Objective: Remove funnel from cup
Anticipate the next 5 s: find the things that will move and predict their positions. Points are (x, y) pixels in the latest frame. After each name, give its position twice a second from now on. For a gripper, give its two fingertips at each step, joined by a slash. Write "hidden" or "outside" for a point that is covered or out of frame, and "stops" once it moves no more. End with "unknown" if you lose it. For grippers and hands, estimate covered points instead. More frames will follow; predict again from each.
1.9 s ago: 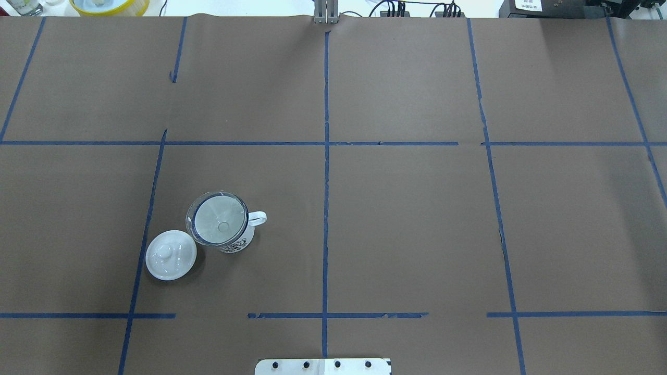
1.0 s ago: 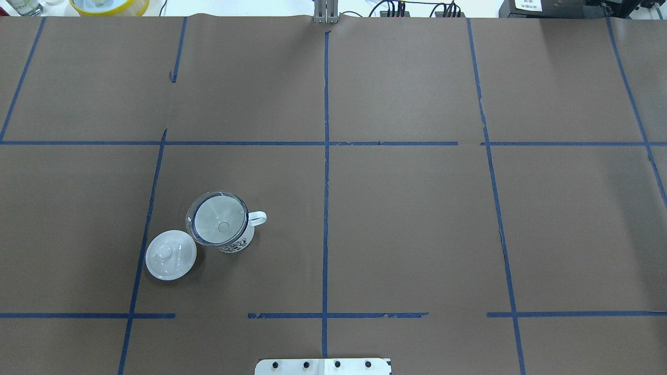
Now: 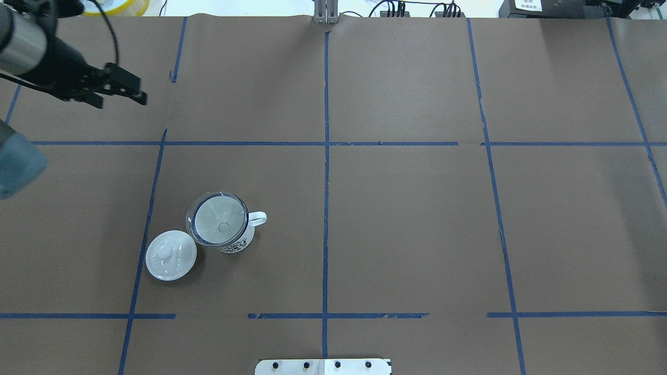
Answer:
clear glass funnel: (218, 220) (218, 220) (218, 220) (218, 220) (217, 220) (213, 218) (209, 140) (209, 91) (209, 76) (206, 80) (200, 85)
robot's left gripper: (103, 105)/(144, 102) (208, 181)/(251, 173) (220, 215)/(264, 208) (225, 225)/(264, 219) (244, 223)/(250, 222) (231, 191)/(234, 191) (223, 108)/(225, 106) (222, 55)/(223, 53) (211, 51)/(211, 49) (206, 60)/(209, 49) (202, 69)/(216, 38)

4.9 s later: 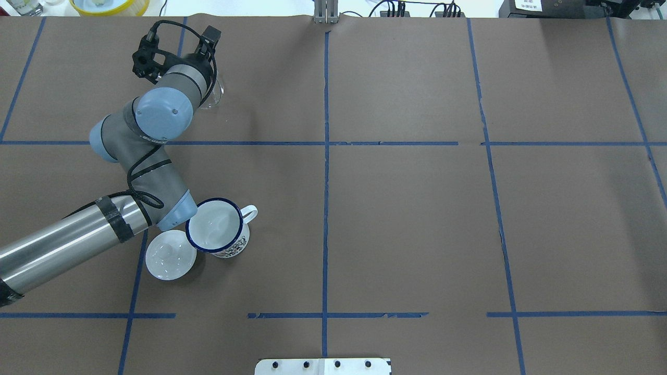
white round lid: (171, 255) (171, 255) (171, 255) (171, 255) (171, 255) (171, 255) (171, 255) (171, 255) (171, 255) (170, 253) (151, 243)
robot's left gripper: (202, 68)/(215, 38) (189, 96)/(219, 74) (124, 124)/(170, 120) (78, 185)/(126, 190) (118, 235)/(157, 242) (140, 234)/(176, 240) (146, 241)/(177, 246) (147, 244)/(178, 250) (151, 248)/(180, 253) (160, 249)/(174, 252) (136, 241)/(151, 244)

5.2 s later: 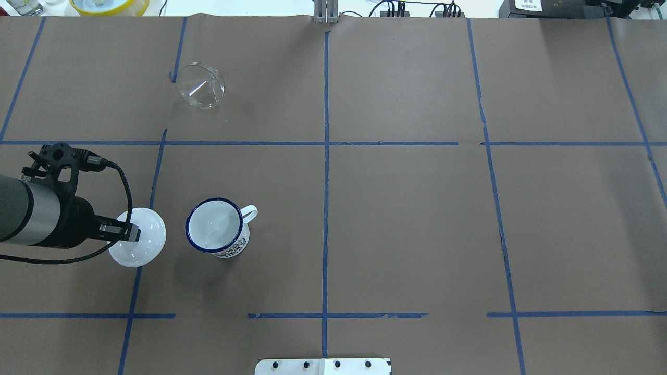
white round lid: (138, 236) (182, 215) (197, 211) (207, 211) (212, 218) (215, 222) stops
robot's left gripper: (122, 233)/(139, 236) (165, 209)/(183, 211) (191, 203)/(208, 204) (194, 204)/(211, 206) (201, 214)/(218, 215) (202, 217)/(218, 218) (201, 218)/(217, 219) (200, 218)/(218, 219) (179, 205)/(224, 211) (76, 130)/(119, 144) outside

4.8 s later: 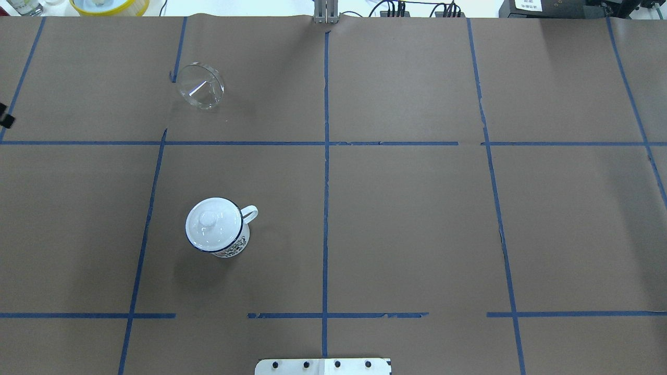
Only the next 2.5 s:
robot's left gripper: outside/(14, 124) outside outside outside stops

